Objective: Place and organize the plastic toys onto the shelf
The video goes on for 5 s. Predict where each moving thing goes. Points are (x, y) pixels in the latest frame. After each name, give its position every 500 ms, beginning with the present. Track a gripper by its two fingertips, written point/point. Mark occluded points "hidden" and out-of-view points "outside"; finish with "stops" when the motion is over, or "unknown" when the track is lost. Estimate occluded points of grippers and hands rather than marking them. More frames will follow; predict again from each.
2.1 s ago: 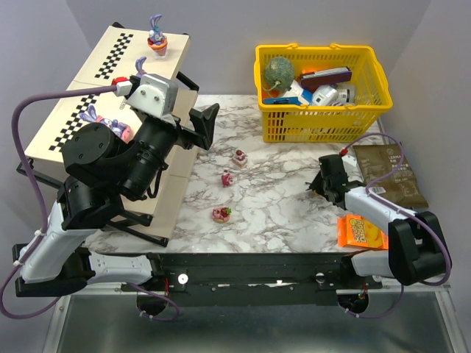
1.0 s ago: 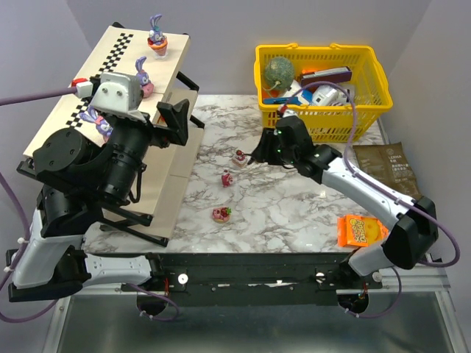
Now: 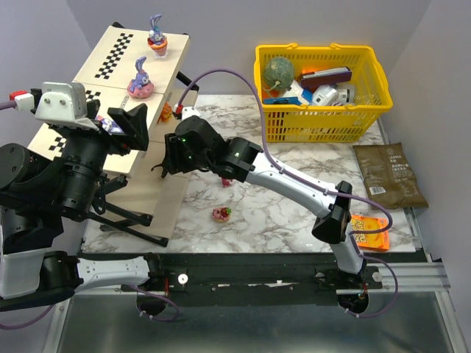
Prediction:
black and yellow dragon toy: (164, 169) (160, 171) (158, 174) (156, 175) (153, 174) (147, 173) (145, 173) (152, 175) (157, 177) (153, 177) (150, 178)
robot's left gripper: (102, 100)/(147, 103) (92, 102)/(137, 104) (90, 104)/(135, 106) (89, 106)/(133, 107) (84, 109)/(129, 109) (81, 110)/(125, 110) (81, 110)/(125, 110) (83, 112)/(126, 112) (86, 115)/(129, 117) (92, 117)/(135, 121) (89, 118)/(132, 121)
robot's right gripper: (162, 164)/(176, 160) (158, 167)/(172, 163) (156, 169)/(170, 164) (154, 172)/(168, 166) (150, 169)/(164, 163) (144, 170)/(158, 163) (141, 171)/(155, 165) (150, 171)/(164, 165) (155, 175)/(170, 169) (150, 174)/(164, 168) (146, 173)/(161, 167)

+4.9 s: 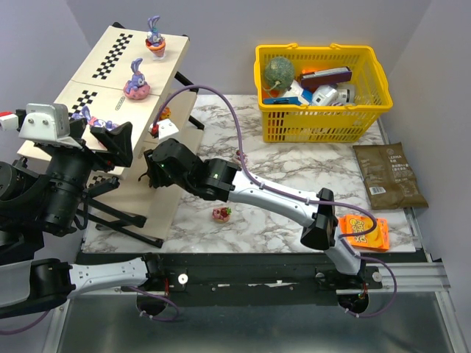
robot's right gripper: (147, 173)/(161, 167) (145, 175)/(162, 168) (145, 174)/(160, 167) (141, 168)/(155, 162) (136, 172)/(150, 164) (134, 170)/(149, 162) (134, 172)/(152, 162) (130, 173)/(154, 159) (137, 166)/(163, 153) (154, 183)/(154, 183) (151, 181)/(151, 181)

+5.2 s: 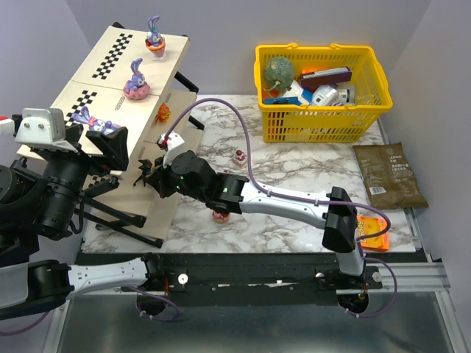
robot's right gripper: (146, 180)/(146, 180) (140, 181)/(140, 181) (151, 186)/(151, 186) (170, 166)/(170, 166) (154, 172)/(154, 172) (152, 173)/(152, 173) (151, 174)/(151, 174) (146, 173)/(146, 173) (143, 177)/(143, 177) (145, 179)/(145, 179) (188, 170)/(208, 162)

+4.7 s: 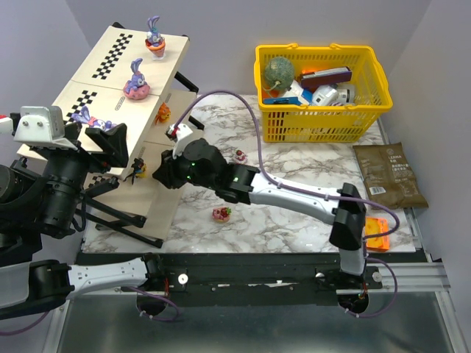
round strawberry tart toy: (222, 214) (222, 214) (221, 214) (221, 214) (215, 211) (185, 203) (163, 210) stops
robot's left gripper: (84, 122)/(126, 123) (98, 122)/(139, 126) (108, 127)/(147, 131) (104, 129)/(143, 133) (97, 132)/(135, 135) (95, 129)/(134, 133) (100, 123)/(140, 127) (105, 122)/(145, 127) (103, 122)/(143, 127) stops
robot's right gripper: (152, 176)/(157, 172) (213, 185)/(234, 180) (220, 210)/(238, 210) (220, 210)/(234, 211) (220, 208)/(227, 209) (179, 196)/(186, 196) (163, 205)/(170, 206) (162, 207)/(169, 208) (157, 206)/(164, 208) (155, 206)/(171, 208) (158, 199)/(176, 202)

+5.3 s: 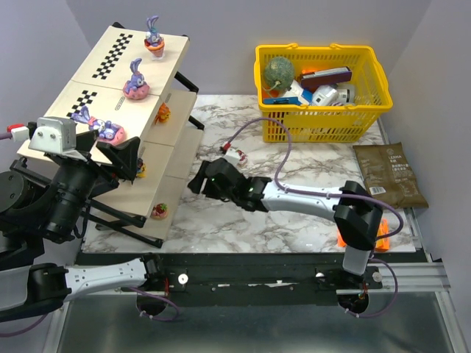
small pink bear toy: hidden (227, 178) (227, 178) (227, 178) (226, 179) (224, 178) (198, 176) (180, 181) (177, 180) (174, 179) (173, 179)
robot's left gripper: (101, 130)/(140, 136) (111, 126)/(150, 131) (100, 123)/(138, 125) (94, 122)/(132, 124) (92, 122)/(130, 124) (90, 123)/(128, 124) (89, 122)/(127, 124) (88, 120)/(127, 121) (83, 119)/(122, 120) (80, 119)/(120, 119) (78, 120)/(119, 119)
robot's right gripper: (189, 183)/(205, 188) (228, 169)/(244, 176) (220, 172)/(236, 178) (221, 173)/(232, 178) (220, 175)/(230, 179) (219, 174)/(228, 178) (193, 169)/(202, 171) (175, 177)/(185, 179) (170, 177)/(179, 178) (167, 177)/(175, 177) (166, 177)/(175, 177)

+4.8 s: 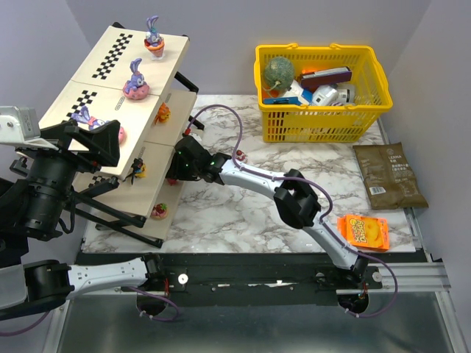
robot's left gripper: (79, 119)/(119, 119) (75, 120)/(115, 119) (75, 120)/(115, 119) (75, 120)/(115, 119) (78, 121)/(118, 120) (83, 122)/(122, 121) (83, 122)/(122, 121) (83, 122)/(123, 121) (85, 120)/(125, 120) (88, 118)/(129, 119) (88, 118)/(129, 119)
robot's right gripper: (166, 177)/(175, 177) (164, 176)/(174, 177) (163, 175)/(174, 176) (165, 172)/(177, 174) (177, 166)/(190, 169) (215, 153)/(231, 156) (234, 151)/(249, 151) (233, 155)/(242, 155) (231, 152)/(239, 153) (231, 157)/(244, 159) (240, 151)/(246, 153)

